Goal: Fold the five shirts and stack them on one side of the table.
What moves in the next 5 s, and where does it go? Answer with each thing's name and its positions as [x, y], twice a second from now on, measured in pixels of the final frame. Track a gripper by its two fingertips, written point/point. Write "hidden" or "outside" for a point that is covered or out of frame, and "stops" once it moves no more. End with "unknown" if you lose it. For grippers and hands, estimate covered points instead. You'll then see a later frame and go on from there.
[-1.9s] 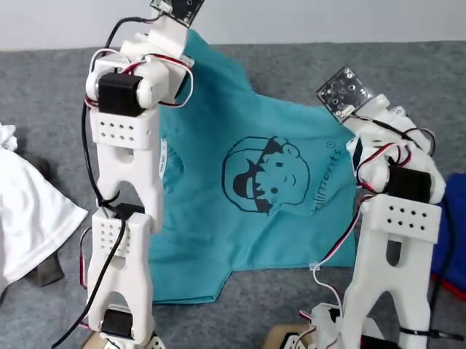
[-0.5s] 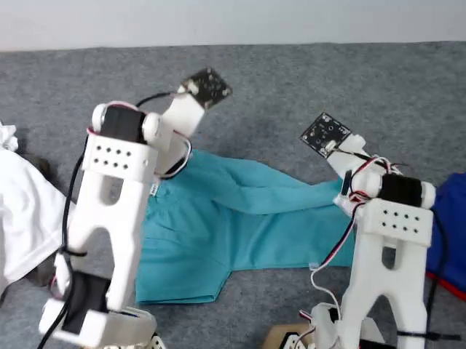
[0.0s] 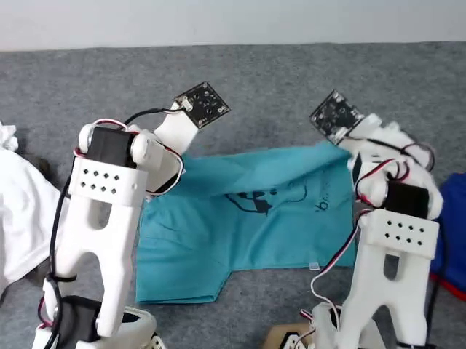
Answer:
teal T-shirt: [236, 215] [237, 216] [239, 189] [236, 188] [217, 212] [241, 193] [244, 187] [243, 197] [240, 208] [236, 217] [232, 226]
left gripper: [154, 177]/[159, 180] [152, 177]/[157, 180] [128, 95]/[135, 97] [56, 87]/[63, 89] [14, 126]/[19, 128] [85, 72]/[93, 76] [156, 75]/[162, 78] [166, 96]/[172, 99] [160, 128]/[165, 132] [153, 166]/[158, 169] [146, 203]/[151, 207]
right gripper: [370, 159]/[376, 155] [367, 161]/[374, 157] [394, 124]/[402, 118] [426, 165]/[446, 157] [438, 205]/[461, 201] [427, 168]/[445, 159] [390, 141]/[402, 135] [377, 150]/[387, 145] [369, 175]/[377, 170] [359, 205]/[366, 201] [349, 236]/[355, 232]

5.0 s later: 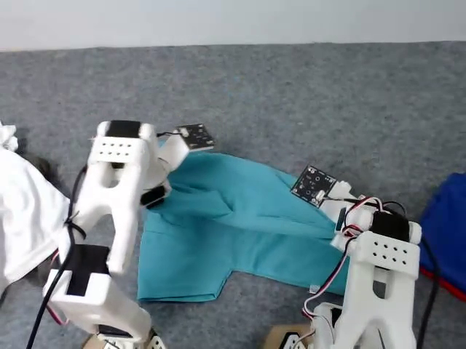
left gripper: [146, 203]/[151, 207] [139, 214]/[143, 217] [131, 224]/[137, 229] [122, 233]/[131, 240] [81, 213]/[106, 224] [58, 210]/[84, 220] [56, 214]/[82, 223] [54, 217]/[80, 227] [52, 221]/[78, 230] stops
right gripper: [349, 236]/[355, 232] [351, 246]/[357, 242] [353, 258]/[359, 254] [356, 270]/[362, 267] [355, 267]/[373, 258] [349, 260]/[374, 255] [349, 248]/[373, 247] [348, 236]/[372, 238] [347, 225]/[371, 230] [355, 209]/[378, 214] [361, 196]/[382, 200]

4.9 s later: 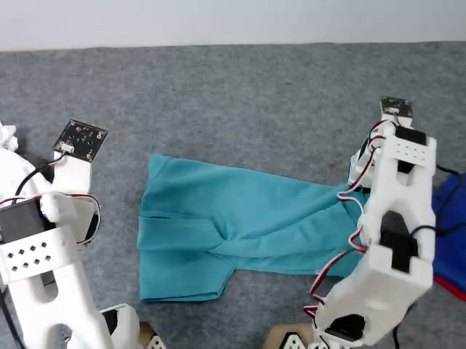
left gripper: [52, 221]/[78, 230] [57, 225]/[82, 234] [57, 225]/[82, 234] [57, 225]/[82, 234] [57, 225]/[82, 234] [57, 225]/[82, 234] [56, 225]/[81, 233] [65, 221]/[89, 231] [90, 214]/[114, 227] [127, 215]/[151, 228] [148, 219]/[172, 233]
right gripper: [361, 197]/[383, 201] [358, 190]/[380, 196] [344, 194]/[367, 198] [337, 205]/[360, 208] [335, 213]/[359, 216] [348, 231]/[370, 237] [365, 258]/[385, 267] [378, 261]/[398, 270] [397, 246]/[419, 254] [419, 248]/[438, 259] [435, 261]/[450, 276]

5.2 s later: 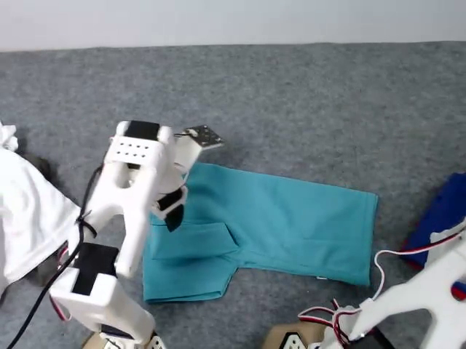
right gripper: [438, 264]/[453, 279] [347, 240]/[365, 239] [263, 222]/[281, 208] [201, 223]/[213, 203] [177, 233]/[188, 213] [173, 233]/[182, 216] [173, 228]/[179, 216] [171, 231]/[177, 219] [166, 239]/[175, 221] [169, 223]/[174, 215] [165, 226]/[174, 209]

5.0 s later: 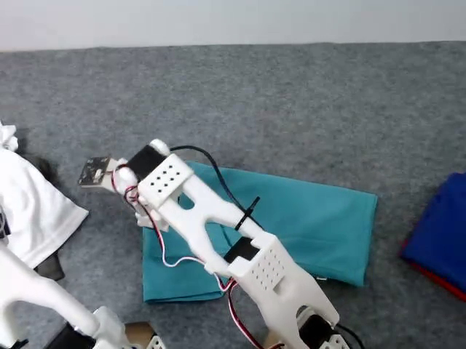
right gripper: [165, 225]/[174, 208] [167, 237]/[177, 218] [172, 230]/[176, 223] [163, 237]/[172, 220] [164, 234]/[169, 225] [168, 220]/[173, 212] [164, 222]/[172, 207] [161, 227]/[171, 209] [163, 232]/[173, 214] [161, 230]/[171, 212] [161, 228]/[170, 212]

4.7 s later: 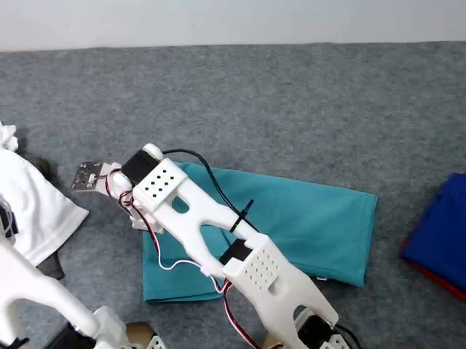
right gripper: [159, 227]/[168, 209] [163, 229]/[171, 213] [164, 227]/[170, 216] [170, 214]/[173, 209] [183, 197]/[187, 191] [187, 194]/[195, 185] [184, 180]/[200, 165] [192, 199]/[208, 182] [184, 262]/[194, 241] [183, 281]/[188, 259] [177, 296]/[180, 274]

